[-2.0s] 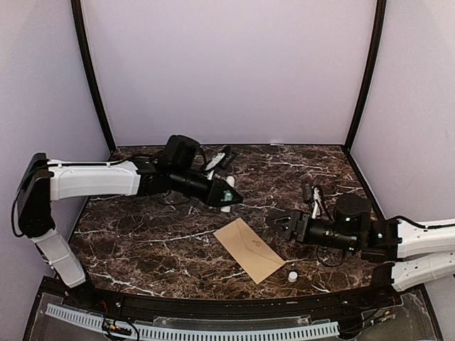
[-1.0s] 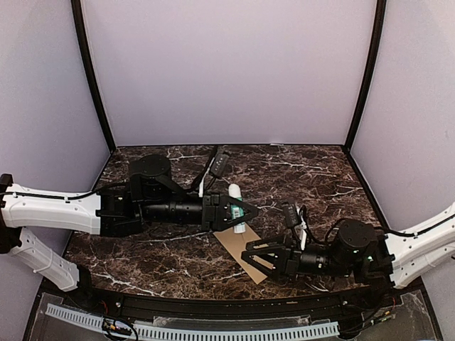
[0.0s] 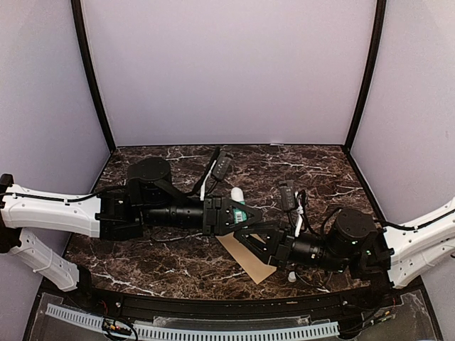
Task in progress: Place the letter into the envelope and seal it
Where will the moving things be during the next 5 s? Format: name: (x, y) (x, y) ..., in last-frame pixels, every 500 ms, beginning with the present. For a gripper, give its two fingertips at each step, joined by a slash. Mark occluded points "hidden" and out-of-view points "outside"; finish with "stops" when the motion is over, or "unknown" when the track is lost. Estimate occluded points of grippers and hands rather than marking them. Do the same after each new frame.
white and green glue stick: (240, 212) (241, 211) (242, 209) (241, 213) (238, 213) (233, 211) (232, 208) (228, 194) (219, 198) (214, 204) (213, 204)
robot's left gripper: (258, 216)/(261, 217) (256, 217)/(262, 219) (245, 212)/(251, 214) (245, 214)/(249, 214) (244, 212)/(247, 212) (237, 210)/(241, 209) (237, 214)/(241, 212) (233, 188)/(234, 189) (226, 201)/(223, 203) (222, 200)/(218, 203) (221, 201)/(216, 204)
robot's right gripper: (235, 231)/(239, 228) (237, 229)/(239, 227) (239, 227)/(242, 225) (235, 235)/(237, 233) (235, 231)/(239, 229) (228, 227)/(235, 226) (228, 230)/(242, 228) (239, 231)/(255, 223) (224, 230)/(232, 219) (210, 227)/(215, 219) (204, 227)/(206, 223)

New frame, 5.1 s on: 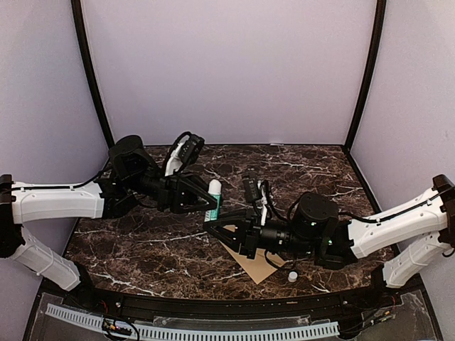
white and green glue stick: (213, 204) (214, 201) (216, 198) (218, 195) (214, 198) (213, 211) (212, 214) (211, 213) (215, 206) (216, 196) (213, 191)
robot's left gripper: (221, 201)/(216, 204) (223, 191)/(223, 193) (219, 188)/(221, 190) (221, 190)/(224, 192) (218, 186)/(217, 189) (222, 214)/(217, 219) (221, 211)/(216, 216) (221, 209)/(216, 213) (222, 203)/(219, 208) (222, 193)/(222, 197) (218, 187)/(220, 190)
robot's right gripper: (205, 226)/(207, 222) (210, 211)/(216, 209) (211, 205)/(218, 204) (215, 209)/(229, 207) (225, 219)/(242, 210) (207, 229)/(212, 215) (206, 231)/(209, 220) (204, 234)/(206, 229) (210, 226)/(212, 222) (212, 211)/(217, 209) (210, 203)/(217, 202)

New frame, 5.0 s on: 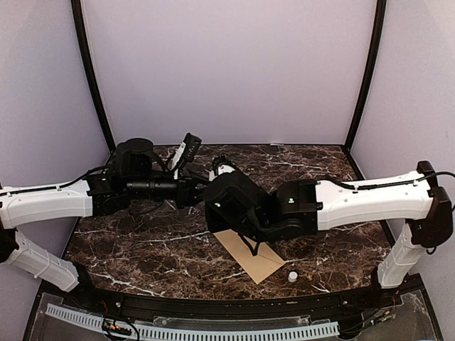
white and green glue stick: (213, 190) (214, 192) (213, 195) (211, 199) (210, 202) (212, 203) (215, 196) hidden hidden hidden (209, 189)
robot's left gripper: (218, 187)/(220, 190) (218, 188)/(221, 190) (220, 188)/(220, 191) (218, 194)/(215, 198) (218, 198)/(214, 201) (218, 199)/(215, 202) (221, 193)/(220, 196) (215, 183)/(217, 186) (211, 182)/(214, 185) (211, 182)/(213, 184) (215, 185)/(215, 188)
robot's right gripper: (210, 203)/(217, 202) (210, 206)/(221, 203) (218, 230)/(239, 219) (218, 226)/(226, 216) (209, 225)/(212, 219) (207, 224)/(209, 220) (212, 213)/(217, 211) (207, 200)/(214, 198) (205, 199)/(213, 198) (198, 213)/(226, 205) (214, 219)/(233, 207)

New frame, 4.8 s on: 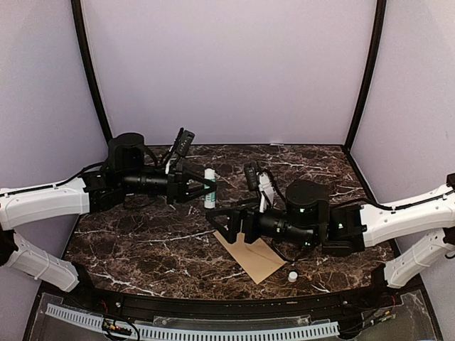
white and green glue stick: (210, 188) (208, 190) (206, 191) (205, 192) (206, 195) (207, 194) (214, 184) (210, 182) (207, 179) (203, 180) (199, 185)
robot's left gripper: (214, 184)/(215, 187) (215, 185)/(212, 189) (213, 186)/(209, 190) (214, 190)/(209, 193) (214, 191)/(210, 195) (216, 191)/(212, 195) (217, 178)/(218, 180) (205, 169)/(208, 170) (206, 174)/(209, 175) (210, 176)/(208, 179) (206, 182)/(202, 186)
robot's right gripper: (207, 215)/(231, 205) (213, 223)/(223, 207) (208, 230)/(213, 215) (207, 218)/(211, 207) (204, 218)/(206, 211) (205, 215)/(207, 211) (210, 198)/(215, 196) (198, 188)/(205, 186) (190, 199)/(210, 190) (198, 209)/(210, 196) (196, 207)/(199, 200)

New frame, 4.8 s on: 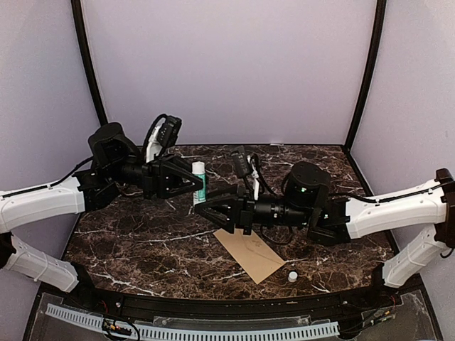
white and green glue stick: (199, 185) (200, 184) (201, 180) (197, 171) (201, 176) (201, 181) (200, 185) (200, 185) (200, 184) (200, 174) (202, 177)
robot's left gripper: (207, 180)/(203, 184) (206, 183)/(202, 187) (208, 177)/(206, 181) (203, 165)/(205, 167) (204, 171)/(207, 173) (209, 173)/(208, 176) (208, 180)/(205, 184) (208, 180)/(205, 184) (208, 180)/(205, 184) (204, 168)/(206, 171) (206, 172)/(208, 175)
robot's right gripper: (196, 209)/(200, 200) (196, 206)/(197, 203) (198, 200)/(201, 197) (193, 184)/(200, 183) (195, 194)/(218, 188) (205, 200)/(222, 190) (198, 203)/(204, 195) (196, 205)/(200, 198) (195, 203)/(198, 200) (193, 188)/(199, 186) (195, 192)/(212, 189)

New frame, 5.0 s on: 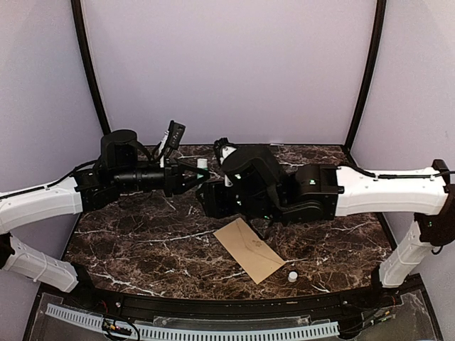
white and green glue stick: (203, 178) (184, 180) (180, 200) (180, 200) (180, 200) (180, 201) (184, 204) (211, 220) (213, 233) (215, 245) (216, 248)
small white cap: (292, 276) (292, 276) hidden hidden hidden hidden hidden (268, 235) (255, 235) (241, 235) (236, 239)
robot's left gripper: (205, 172)/(208, 175) (188, 175)/(189, 179) (184, 194)/(186, 199) (184, 195)/(186, 200) (184, 195)/(186, 200) (183, 195)/(186, 199) (186, 199)/(188, 204) (219, 218)/(219, 225) (220, 236)/(220, 243) (222, 244)/(221, 251) (223, 245)/(222, 253)
robot's right gripper: (198, 194)/(219, 189) (258, 238)/(280, 233) (280, 270)/(300, 264) (288, 278)/(301, 273) (288, 278)/(297, 274) (288, 277)/(296, 275) (286, 271)/(292, 269) (268, 233)/(273, 231) (252, 235)/(254, 233) (244, 236)/(245, 234) (238, 240)/(240, 238)

